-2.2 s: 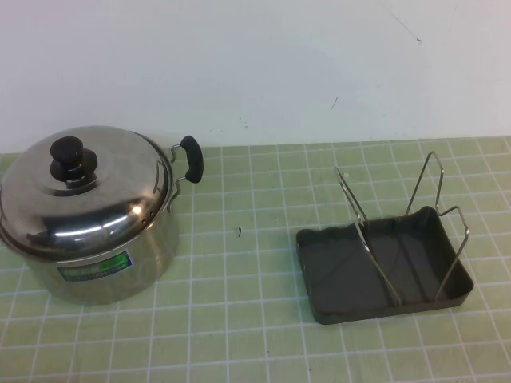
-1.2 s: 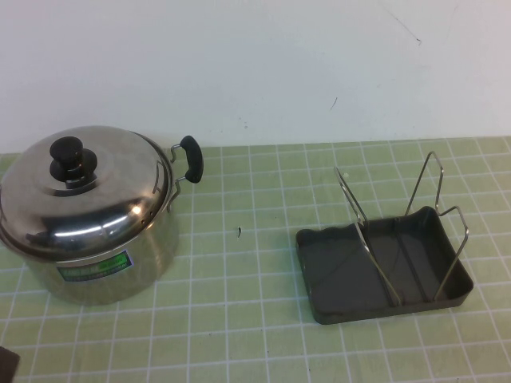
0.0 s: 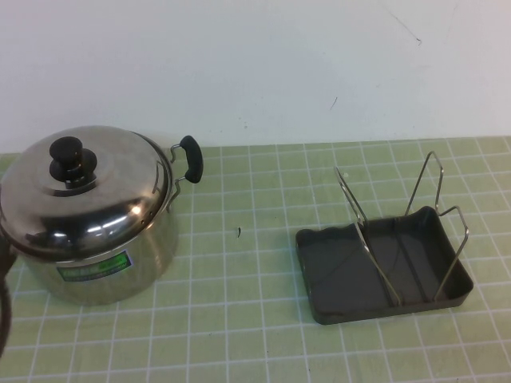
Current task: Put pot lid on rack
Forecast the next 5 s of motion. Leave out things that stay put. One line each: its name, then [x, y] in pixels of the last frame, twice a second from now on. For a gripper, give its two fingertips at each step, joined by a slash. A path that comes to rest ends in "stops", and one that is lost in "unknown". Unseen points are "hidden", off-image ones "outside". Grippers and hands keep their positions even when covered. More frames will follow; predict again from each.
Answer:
steel pot lid with black knob: [83, 192] [83, 192] [83, 192] [76, 167] [79, 184] [176, 206] [205, 220] [212, 234] [226, 199] [265, 124] [388, 132]
robot's left gripper: outside [28, 104]/[83, 103] [63, 137]/[109, 133] [63, 126]/[89, 122] [14, 74]/[42, 65] [145, 106]/[168, 122] [186, 134]/[204, 151] [187, 134]/[205, 151] [184, 134]/[204, 152] [149, 116]/[191, 142] [132, 156]/[139, 158]
robot's right gripper: outside outside outside outside outside outside [399, 238]/[393, 231] [312, 194]/[312, 201] [232, 187]/[233, 187] [267, 145]/[268, 142] [454, 208]/[462, 197]

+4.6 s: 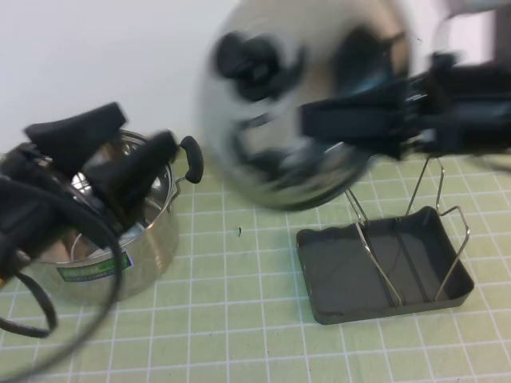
steel pot lid with black knob: [307, 88] [408, 144] [432, 176] [404, 178] [399, 206] [403, 217] stops
dark tray rack with wire supports: [385, 255] [385, 255] [385, 255] [381, 256] [381, 264] stops
robot's left gripper: [125, 109]/[167, 130] [142, 168]/[144, 169] [151, 185]/[152, 185] [151, 185]/[152, 185] [150, 187]/[150, 187] [60, 206]/[60, 206] outside outside [7, 292]/[8, 292] [19, 297]/[19, 297] [31, 303]/[31, 303]
robot's right gripper: [304, 117]/[307, 114] [453, 212]/[462, 202] [419, 223]/[426, 214] [389, 228]/[394, 218] [383, 237]/[396, 208] [498, 144]/[504, 135] outside outside outside outside outside

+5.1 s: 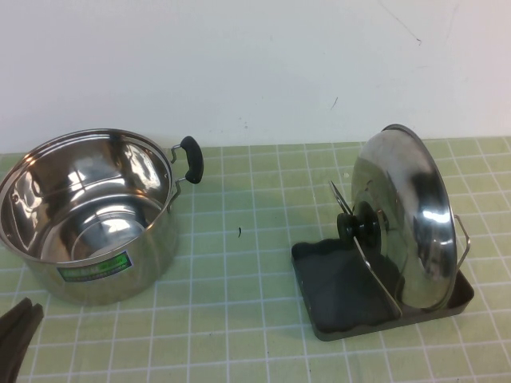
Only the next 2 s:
robot's left gripper: [36, 306]/[37, 306] [61, 321]/[61, 321] [67, 325]/[67, 325] outside outside

